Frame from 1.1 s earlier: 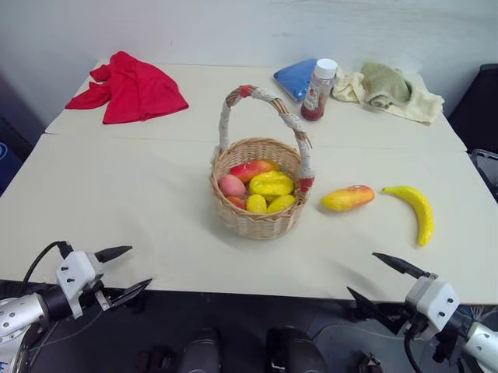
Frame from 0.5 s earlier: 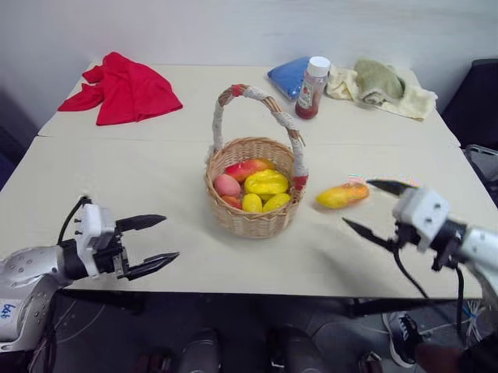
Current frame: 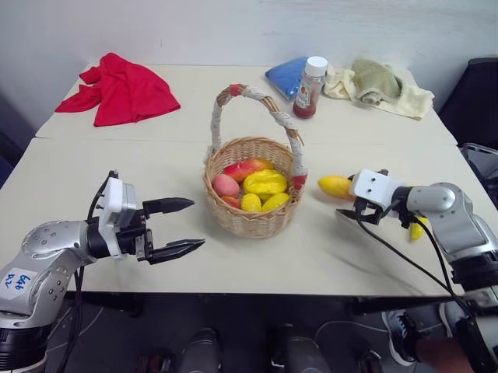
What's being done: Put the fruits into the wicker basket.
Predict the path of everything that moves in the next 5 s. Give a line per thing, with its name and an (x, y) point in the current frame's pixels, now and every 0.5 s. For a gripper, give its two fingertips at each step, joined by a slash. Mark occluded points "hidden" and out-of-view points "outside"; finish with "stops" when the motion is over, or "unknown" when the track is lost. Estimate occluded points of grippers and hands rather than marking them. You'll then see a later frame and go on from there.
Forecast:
yellow-orange mango: (345, 188) (345, 189) (320, 209) (279, 201) (237, 192) (228, 195) (228, 195) (228, 195) (218, 197) (225, 194) (229, 198)
yellow banana: (410, 204) (412, 204) (414, 207) (411, 204) (408, 200) (398, 197) (398, 197) (395, 200) (313, 215) (223, 152) (234, 177)
wicker basket with handle: (255, 171) (255, 171) (258, 172) (256, 171) (254, 169) (244, 172) (244, 172) (244, 172) (233, 173) (237, 169) (240, 173)
left gripper: (195, 202)/(205, 241) (198, 194)/(209, 232) (192, 189)/(203, 227) (192, 188)/(204, 227) (193, 187)/(204, 227) (210, 189)/(218, 229) (204, 188)/(214, 228) (195, 190)/(209, 230) (184, 194)/(198, 229) (158, 204)/(177, 233) (157, 206)/(176, 236)
right gripper: (348, 178)/(335, 210) (349, 180)/(340, 199) (356, 209)/(345, 234) (352, 214)/(338, 244) (348, 218)/(331, 253) (464, 269)/(425, 285) (434, 204)/(400, 210) (409, 205)/(398, 210) (330, 206)/(320, 219) (252, 161)/(237, 167) (265, 190)/(256, 229)

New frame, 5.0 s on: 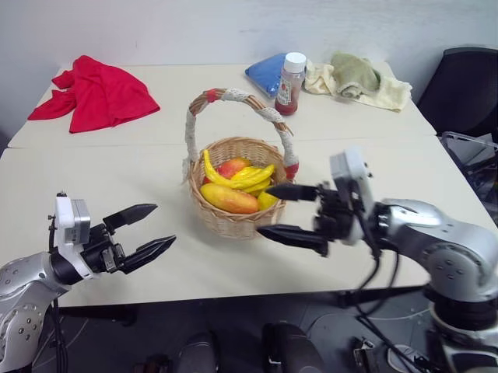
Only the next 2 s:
yellow-orange mango: (229, 198) (224, 196) (242, 184) (328, 144) (382, 145)
yellow banana: (234, 177) (233, 177) (257, 168) (348, 139) (399, 144)
wicker basket with handle: (240, 173) (238, 172) (262, 162) (358, 127) (405, 139)
left gripper: (157, 206)/(176, 236) (166, 198)/(183, 231) (178, 192)/(192, 226) (194, 184)/(206, 217) (202, 187)/(212, 220)
right gripper: (265, 190)/(256, 229) (296, 177)/(289, 199) (296, 161)/(293, 168) (396, 135)/(387, 141) (444, 155)/(417, 163)

